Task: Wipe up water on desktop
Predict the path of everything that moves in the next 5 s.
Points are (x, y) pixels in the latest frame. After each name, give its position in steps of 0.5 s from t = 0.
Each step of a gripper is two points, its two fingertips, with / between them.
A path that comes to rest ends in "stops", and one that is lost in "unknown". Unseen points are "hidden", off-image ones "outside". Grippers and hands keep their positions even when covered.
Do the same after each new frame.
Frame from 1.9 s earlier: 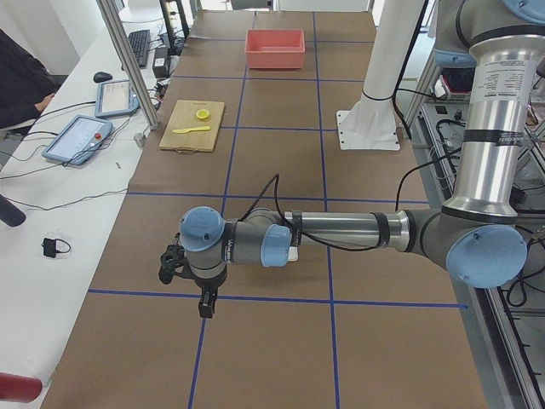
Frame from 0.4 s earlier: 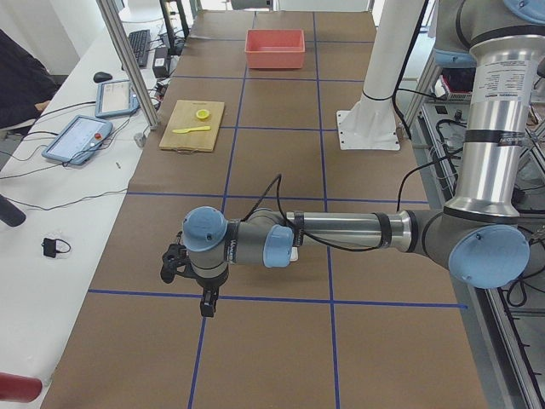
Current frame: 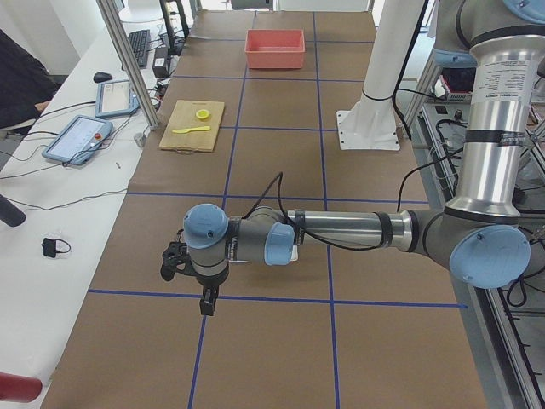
robot's left gripper: (211, 308)/(219, 276) (211, 309)/(218, 277) (212, 311)/(219, 279) (209, 308)/(216, 275) (199, 292)/(207, 261) (208, 272)/(210, 241) (222, 269)/(220, 240) (232, 283)/(229, 254) (238, 273)/(234, 245) (241, 270)/(239, 242) (242, 266)/(238, 238)

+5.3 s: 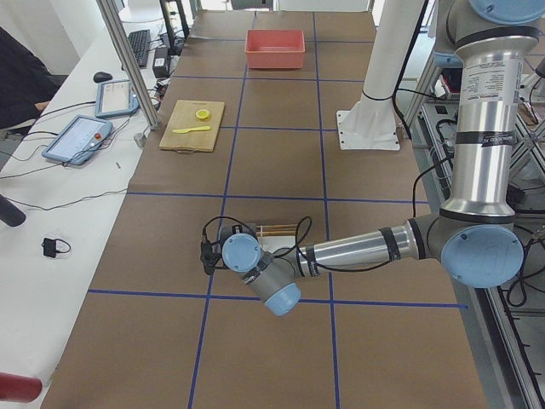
robot's left gripper: (243, 265)/(239, 237) (240, 265)/(236, 237) (218, 275)/(214, 246) (225, 283)/(215, 254) (245, 264)/(233, 238) (248, 254)/(238, 228) (249, 250)/(240, 226) (250, 248)/(241, 224) (249, 244)/(243, 228) (250, 238)/(247, 232) (250, 234)/(249, 233)

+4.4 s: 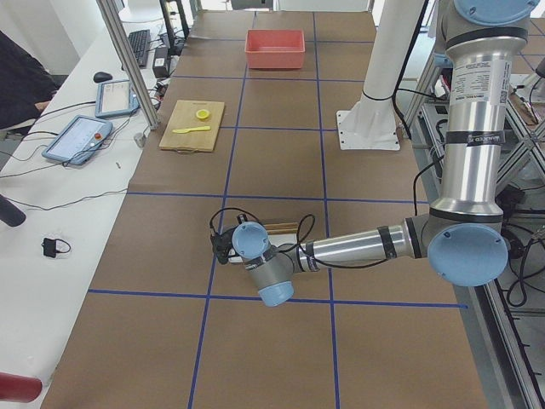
dark gray cloth: (238, 236) (237, 235) (235, 234) (232, 234) (219, 231) (194, 210) (192, 168) (189, 127) (204, 111) (222, 101) (240, 90)
robot's left gripper: (249, 238)/(247, 231) (250, 234)/(249, 233) (245, 229)/(244, 228) (240, 231)/(240, 230) (229, 228)/(228, 227) (194, 189)/(194, 188) (163, 139)/(162, 139) (179, 104)/(178, 103) (199, 88)/(199, 87) (218, 81)/(218, 81) (237, 72)/(236, 71)
robot's right gripper: (260, 5)/(261, 1) (259, 2)/outside outside outside (253, 0)/outside (250, 7)/(243, 2) (248, 19)/(239, 15) (249, 38)/(238, 33) (260, 62)/(248, 56) (264, 68)/(251, 62) (264, 69)/(251, 63)

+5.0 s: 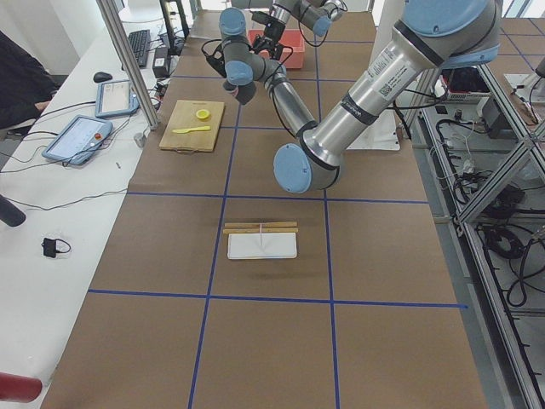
dark gray cloth: (241, 89) (247, 88) (253, 86) (258, 85) (260, 85) (261, 85) (261, 83) (255, 73) (249, 64) (247, 63) (251, 75)
robot's left gripper: (238, 72)/(237, 71) (250, 65)/(249, 65) (252, 65)/(251, 65) (252, 67)/(252, 66) (252, 68)/(250, 66) (252, 71)/(239, 57) (249, 87)/(237, 68) (227, 108)/(223, 86) (196, 139)/(203, 118) (185, 166)/(193, 147) (190, 190)/(197, 171)
robot's right gripper: (264, 70)/(251, 63) (264, 73)/(251, 66) (262, 74)/(253, 70) (259, 73)/(256, 72) (258, 73)/(258, 72) (258, 73)/(258, 72) (253, 68)/(253, 67) (245, 58)/(245, 57) (240, 50)/(240, 50) (241, 53)/(241, 52) (247, 64)/(246, 63)

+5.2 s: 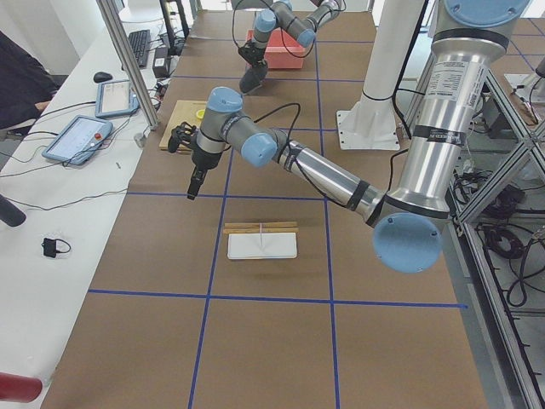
dark gray cloth: (253, 79) (261, 91) (269, 103) (285, 117) (291, 121) (289, 120) (280, 115) (272, 110) (267, 104) (260, 95) (253, 87)
robot's left gripper: (190, 199)/(198, 180) (194, 224)/(202, 204) (193, 233)/(201, 212) (189, 236)/(199, 215) (188, 236)/(198, 215) (188, 236)/(198, 215) (196, 240)/(205, 218) (199, 242)/(207, 219) (199, 243)/(207, 220) (201, 249)/(209, 226) (226, 287)/(235, 261)
robot's right gripper: (249, 68)/(249, 68) (259, 83)/(259, 82) (274, 100)/(274, 100) (290, 114)/(289, 114) (293, 114)/(292, 114) (288, 118)/(288, 118) (274, 110)/(274, 110) (267, 103)/(267, 103) (261, 98)/(261, 97) (253, 88)/(253, 88) (245, 75)/(245, 75)

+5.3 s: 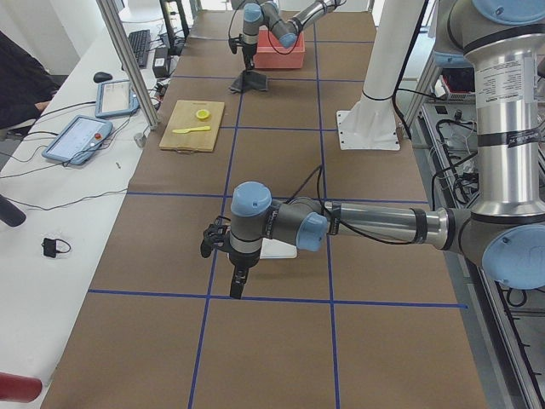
dark gray cloth: (249, 82) (262, 92) (276, 101) (286, 109) (276, 99) (266, 89) (258, 70) (253, 51) (259, 46) (265, 41) (270, 38)
robot's left gripper: (236, 297)/(244, 270) (233, 303)/(241, 276) (226, 306)/(234, 278) (223, 306)/(231, 278) stops
robot's right gripper: (245, 75)/(245, 75) (258, 90)/(257, 90) (284, 103)/(284, 103) (290, 104)/(290, 104) (274, 92)/(274, 91) (261, 82)/(261, 82) (253, 68)/(253, 68) (247, 39)/(247, 39) (253, 13)/(253, 13) (264, 14)/(264, 14) (266, 20)/(265, 16)

